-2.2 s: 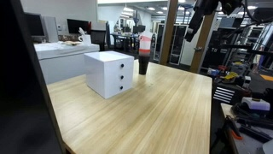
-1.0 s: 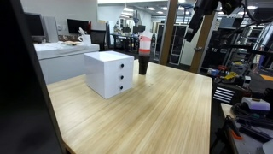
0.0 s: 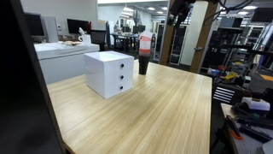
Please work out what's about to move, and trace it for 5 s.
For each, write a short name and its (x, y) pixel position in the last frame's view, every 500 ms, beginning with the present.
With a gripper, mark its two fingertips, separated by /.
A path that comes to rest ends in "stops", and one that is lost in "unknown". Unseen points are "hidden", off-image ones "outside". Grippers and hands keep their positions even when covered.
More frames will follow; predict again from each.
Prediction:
white mug with handle: (146, 38) (146, 38) (146, 38) (146, 38) (146, 38) (146, 38) (147, 37) (149, 26) (155, 28) (163, 35) (164, 47)
gripper: (175, 29)/(169, 26) (166, 23)/(157, 20) (162, 24)/(152, 21) (159, 30)/(149, 29) (155, 34)/(145, 33) (152, 35)/(145, 35) (152, 34)/(145, 34) (153, 24)/(147, 23) (158, 18)/(152, 17) (166, 32)/(162, 32) (166, 47)/(162, 48)

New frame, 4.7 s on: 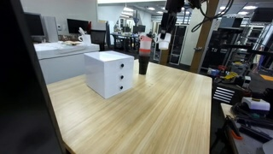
white mug with handle: (164, 41) (165, 53) (164, 60) (156, 63) (149, 72) (149, 76) (153, 80) stops
gripper: (167, 39)/(163, 39) (166, 53)/(162, 55) (168, 57)/(164, 60) (158, 56)/(155, 60) (149, 69)/(149, 74) (149, 69)/(150, 74) (149, 67)/(150, 75) (146, 52)/(146, 58) (149, 25)/(147, 26) (154, 20)/(148, 22) (155, 28)/(149, 30)

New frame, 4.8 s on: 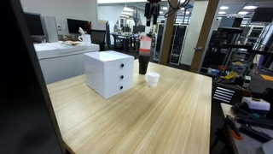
pink mug with handle: (145, 42) (145, 42) (145, 42) (145, 42) (145, 42) (147, 35) (152, 24) (165, 31) (176, 38) (183, 50) (180, 60)
gripper: (155, 25)/(149, 27) (154, 33)/(148, 35) (151, 38)/(146, 41) (147, 38)/(144, 40) (147, 38)/(144, 40) (149, 31)/(146, 33) (154, 21)/(151, 22) (162, 23)/(162, 24) (174, 33)/(177, 35) (181, 46)/(185, 49) (178, 55)/(182, 58)

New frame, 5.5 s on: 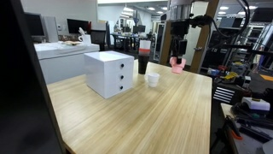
pink mug with handle: (177, 65) (168, 71) (161, 77) (157, 82) (155, 86) stops
gripper: (175, 60)/(179, 63) (166, 64)/(168, 68) (159, 70)/(161, 75) (155, 76)/(156, 82) (154, 74)/(156, 82) (153, 63)/(153, 70) (154, 30)/(152, 32) (156, 26)/(150, 27) (154, 33)/(147, 35) (151, 38)/(143, 40) (149, 41)/(140, 43)

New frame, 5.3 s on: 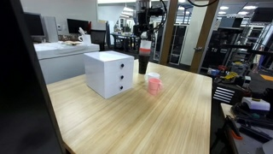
white plastic cup: (145, 47) (145, 47) (145, 47) (145, 47) (145, 47) (145, 46) (145, 40) (146, 32) (147, 24) (149, 21) (149, 29)
red plastic cup: (144, 54) (144, 54) (144, 54) (144, 54) (144, 54) (144, 53) (144, 48) (144, 40) (146, 34) (148, 32) (148, 40)
gripper: (150, 41)/(140, 43) (150, 39)/(140, 41) (150, 39)/(141, 40) (151, 41)/(142, 43) (150, 45)/(143, 47) (150, 45)/(144, 46) (149, 38)/(143, 39) (149, 33)/(143, 34) (152, 24)/(146, 24) (154, 20)/(149, 20) (152, 29)/(148, 29)

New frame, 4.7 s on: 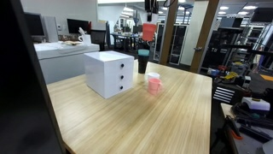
white plastic cup: (150, 21) (148, 33) (147, 45) (145, 55) (143, 60) (143, 62) (143, 64) (143, 66) stops
red plastic cup: (149, 32) (147, 44) (146, 55) (144, 64) (142, 68) (141, 71) (142, 73) (142, 74) stops
gripper: (154, 22)/(150, 21) (151, 33)/(147, 34) (148, 45)/(145, 47) (148, 54)/(146, 56) (146, 57)/(143, 60) (145, 60)/(143, 64) (146, 58)/(143, 63) (147, 51)/(144, 55) (149, 35)/(145, 38) (151, 37)/(147, 40) (152, 36)/(147, 39)

